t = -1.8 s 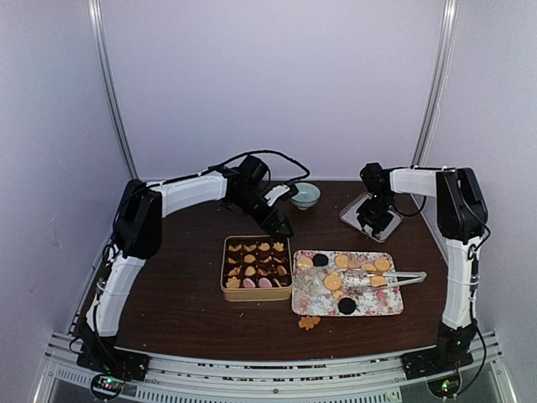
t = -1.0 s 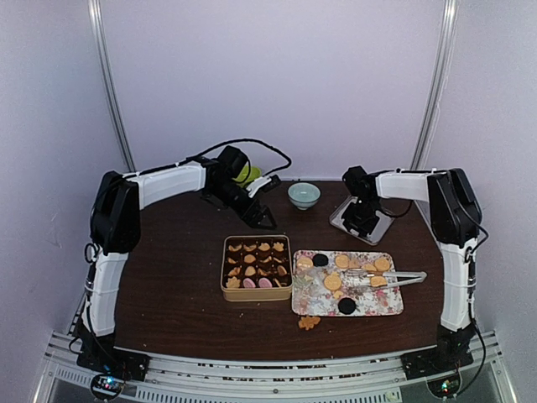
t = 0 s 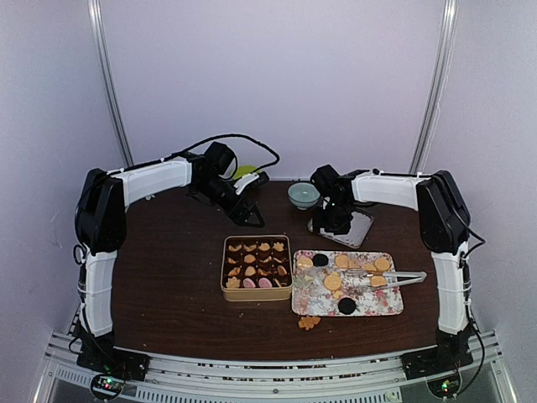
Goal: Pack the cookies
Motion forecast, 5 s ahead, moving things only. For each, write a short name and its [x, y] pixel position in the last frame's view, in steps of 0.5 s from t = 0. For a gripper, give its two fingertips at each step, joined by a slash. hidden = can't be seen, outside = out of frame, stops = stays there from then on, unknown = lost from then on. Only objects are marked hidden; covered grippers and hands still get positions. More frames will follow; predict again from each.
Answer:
bear-print tin lid: [341, 226] [344, 227] [358, 230] [357, 226] [330, 190] [276, 154] [241, 141] [227, 139] [221, 133] [222, 148] [225, 167]
robot's left gripper: [252, 214]/[263, 225] [247, 214]/[257, 225] [237, 215]/[246, 227] [233, 218]/[242, 231] [215, 197]/[222, 208] [221, 191]/[219, 195] [219, 168]/[212, 163] [222, 149]/[208, 138] [214, 141]/[203, 133] [209, 135]/[206, 134] [212, 143]/[210, 142]
robot's right gripper: [317, 232]/[335, 233] [325, 240]/[336, 238] [331, 238]/[331, 237] [336, 228]/[336, 228] [326, 174]/[326, 174] [285, 134]/[285, 134] [259, 109]/[259, 109] [252, 105]/[252, 106] [249, 101]/[249, 101] [263, 100]/[257, 107] [267, 124]/[261, 145]

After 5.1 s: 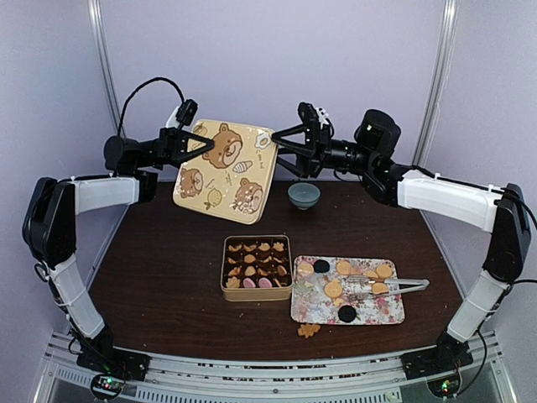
bear-print tin lid: [226, 171] [228, 168] [243, 184] [258, 208] [255, 237] [255, 251] [257, 260] stops
robot's left gripper: [214, 145]/[213, 144] [218, 143]/[213, 139] [205, 140]/[211, 129] [174, 188]/[190, 191] [187, 216]/[201, 226] [197, 224]/[209, 238] [197, 227]/[209, 242] [198, 229]/[209, 244] [202, 236]/[212, 252] [207, 245]/[215, 260] [209, 248]/[216, 261]
robot's right gripper: [272, 138]/[268, 155] [256, 166]/[256, 168] [274, 161]/[274, 163] [281, 208]/[281, 209] [272, 232]/[272, 234] [278, 253]/[283, 258] [288, 255]/[298, 261] [299, 247]/[311, 251] [295, 251]/[306, 254] [296, 249]/[307, 250] [288, 252]/[298, 253]

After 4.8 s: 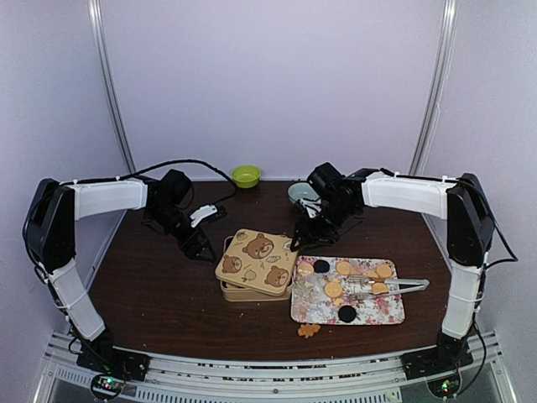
robot's left gripper: [208, 246]/[215, 260] [211, 254]/[217, 267] [214, 260]/[219, 273] [218, 264]/[222, 277] [221, 267]/[224, 281] [213, 258]/[219, 271] [219, 251]/[225, 261] [219, 258]/[224, 267] [221, 266]/[225, 275] [221, 254]/[225, 266] [218, 253]/[223, 264]
robot's right gripper: [291, 250]/[304, 251] [286, 248]/[295, 249] [286, 246]/[294, 246] [282, 242]/[290, 242] [282, 241]/[290, 241] [287, 230]/[303, 229] [290, 254]/[305, 254] [281, 252]/[293, 252] [281, 250]/[292, 249] [288, 245]/[298, 244] [283, 245]/[293, 245]

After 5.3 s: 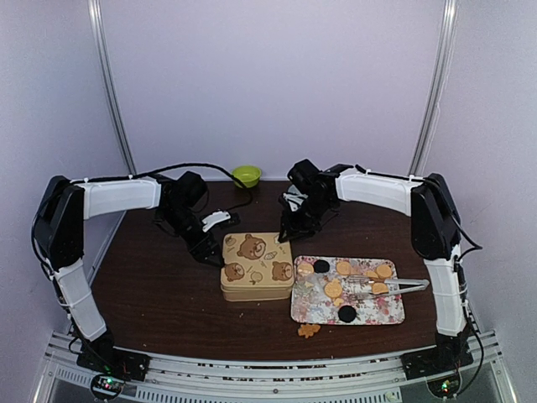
robot's left gripper: [217, 254]/[223, 266] [218, 257]/[224, 267] [218, 260]/[223, 268] [216, 259]/[220, 266] [182, 235]/[192, 241] [187, 236]/[199, 240] [214, 236]/[228, 239] [224, 250]/[231, 250] [223, 250]/[228, 251] [211, 250]/[224, 257] [166, 220]/[184, 228]
robot's right gripper: [280, 241]/[289, 241] [274, 241]/[283, 241] [273, 242]/[281, 242] [260, 243]/[269, 242] [229, 270]/[237, 268] [225, 269]/[233, 266] [278, 220]/[294, 221] [276, 253]/[291, 253] [274, 257]/[289, 255] [274, 250]/[289, 245] [328, 208]/[362, 204]

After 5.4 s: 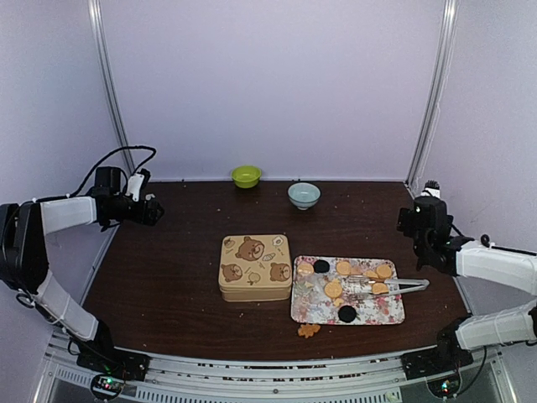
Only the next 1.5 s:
robot's left gripper: [140, 205]/[163, 211] [132, 201]/[158, 208] [129, 214]/[155, 221] [122, 208]/[148, 214]
robot's right gripper: [407, 210]/[439, 216] [421, 207]/[451, 217] [416, 209]/[446, 219] [415, 212]/[445, 220]

